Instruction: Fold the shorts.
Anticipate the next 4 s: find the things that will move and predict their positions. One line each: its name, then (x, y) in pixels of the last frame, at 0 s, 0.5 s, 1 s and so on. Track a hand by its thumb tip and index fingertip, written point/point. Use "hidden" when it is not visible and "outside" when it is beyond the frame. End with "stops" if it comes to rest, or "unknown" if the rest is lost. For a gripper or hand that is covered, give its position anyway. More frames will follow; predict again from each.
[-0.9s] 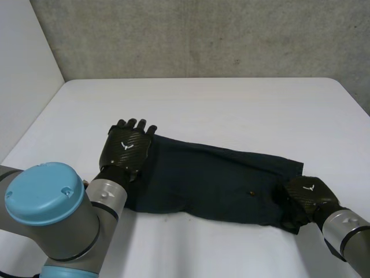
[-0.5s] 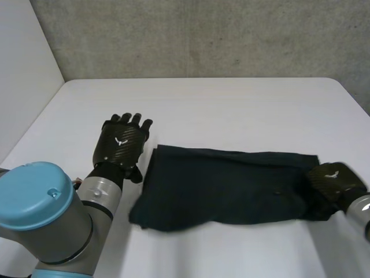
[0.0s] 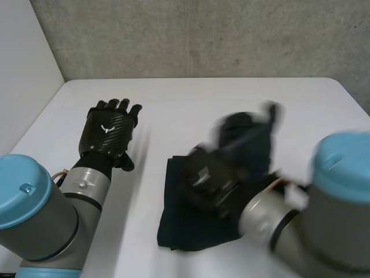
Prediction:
dark green shorts: (217, 189) (214, 186) (226, 189) (238, 191) (247, 194) (250, 193) (244, 195) (207, 201) (208, 203)
left robot hand: (131, 167)/(139, 107) (157, 166)/(166, 104) (157, 174)/(167, 111) (157, 181)/(168, 118) (157, 189)/(169, 125) (157, 194)/(169, 130) (157, 195)/(168, 131) (145, 179)/(153, 114) (151, 151)/(158, 82)
right robot hand: (194, 200)/(182, 178) (230, 149)/(210, 124) (269, 166)/(248, 134) (307, 182)/(286, 144) (338, 205)/(317, 164) (346, 197)/(330, 173) (325, 165)/(312, 146) (178, 232)/(169, 224) (230, 185)/(199, 129)

